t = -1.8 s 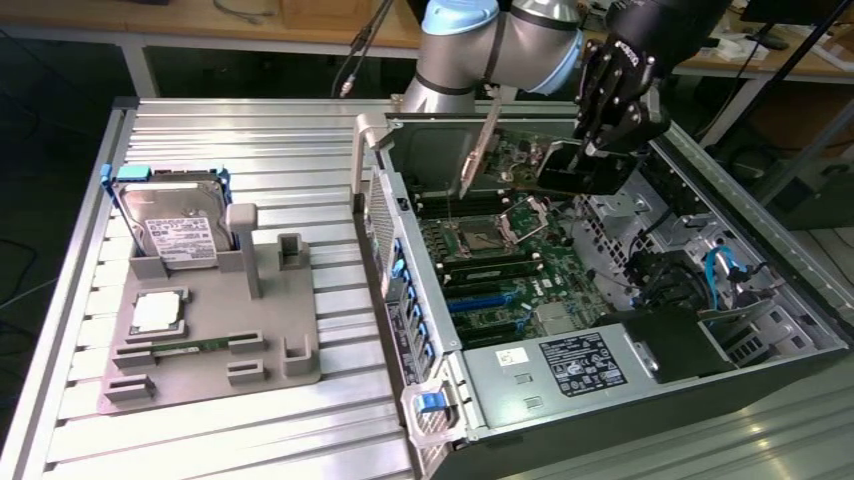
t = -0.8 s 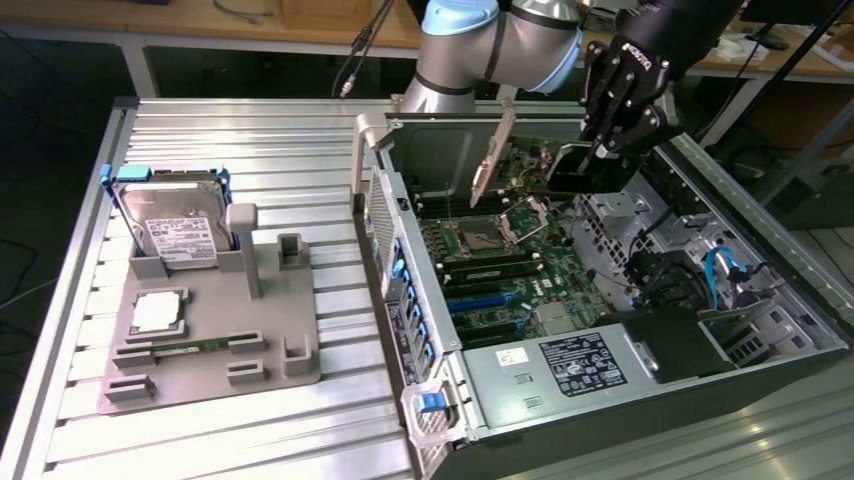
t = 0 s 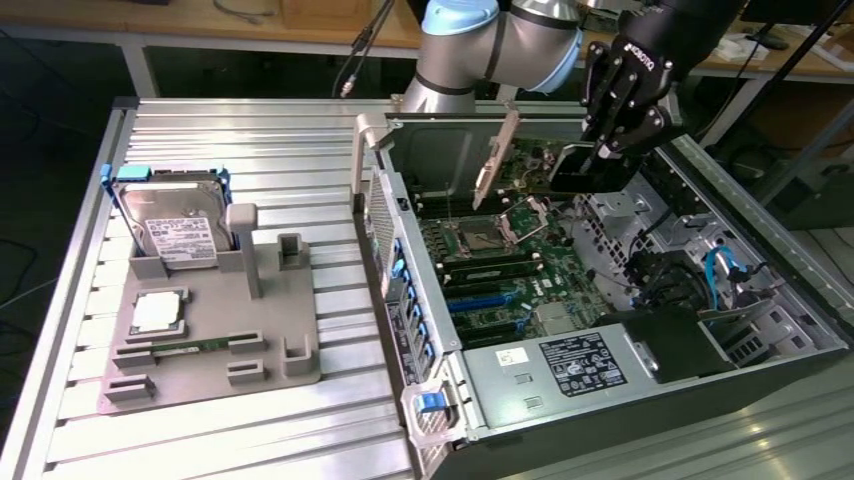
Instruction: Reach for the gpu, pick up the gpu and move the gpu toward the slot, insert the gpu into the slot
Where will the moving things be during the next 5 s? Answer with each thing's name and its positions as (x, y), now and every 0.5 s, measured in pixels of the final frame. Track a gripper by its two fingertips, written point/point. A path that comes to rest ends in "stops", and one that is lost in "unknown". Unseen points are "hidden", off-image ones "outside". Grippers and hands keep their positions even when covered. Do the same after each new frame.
graphics card with metal bracket: (563, 165) (564, 165) (565, 167) (567, 169) (567, 173) (567, 178) (565, 183) (560, 188) (553, 195) (546, 201) (540, 208)
gripper: (583, 156)/(591, 168) (584, 156)/(591, 168) (585, 156)/(594, 168) (586, 157)/(594, 169) (586, 162)/(594, 173) (585, 167)/(593, 179) (583, 172)/(591, 183) (577, 178)/(585, 189) (570, 183)/(577, 195) (564, 189)/(571, 200) (557, 194)/(563, 206)

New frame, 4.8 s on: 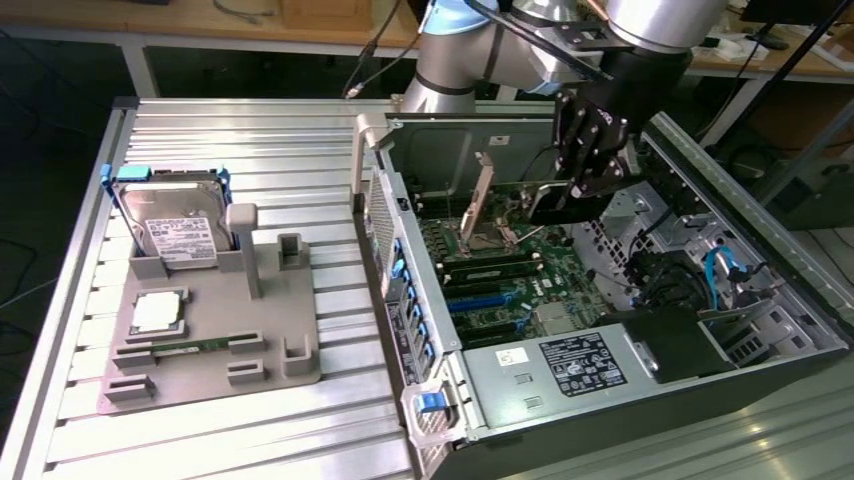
graphics card with metal bracket: (542, 205) (536, 212) (531, 219) (526, 225) (522, 230) (518, 235) (516, 239) (514, 241) stops
gripper: (559, 192)/(566, 204) (553, 198)/(559, 210) (548, 204)/(554, 216) (545, 210)/(551, 222) (542, 216)/(548, 228) (538, 221)/(544, 233) (534, 227)/(540, 239) (532, 232)/(538, 243) stops

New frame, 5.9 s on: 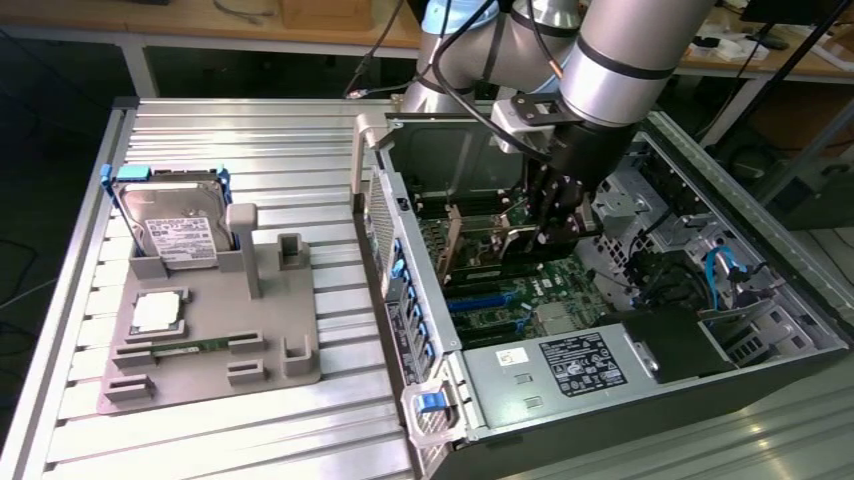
graphics card with metal bracket: (511, 247) (510, 247) (508, 247) (505, 248) (503, 253) (503, 257) (501, 263) (498, 268) (495, 271) (492, 273) (489, 277)
gripper: (529, 235)/(535, 246) (529, 235)/(535, 246) (528, 235)/(534, 247) (523, 238)/(528, 250) (521, 242)/(527, 254) (523, 247)/(528, 259) (521, 251)/(527, 264) (518, 256)/(523, 268) (516, 259)/(521, 272) (514, 263)/(520, 275) (511, 266)/(516, 278)

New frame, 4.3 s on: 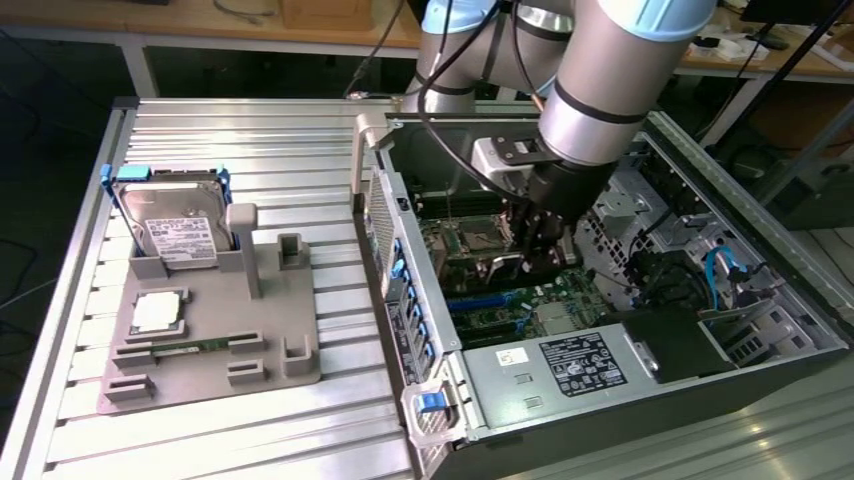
graphics card with metal bracket: (494, 272) (490, 275) (488, 278) (486, 281) (484, 283) (483, 285) stops
gripper: (515, 261)/(520, 273) (513, 265)/(518, 277) (508, 268)/(513, 280) (507, 270)/(512, 283) (504, 274)/(510, 286) (501, 276)/(506, 288) (501, 276)/(506, 288) (500, 276)/(505, 288) stops

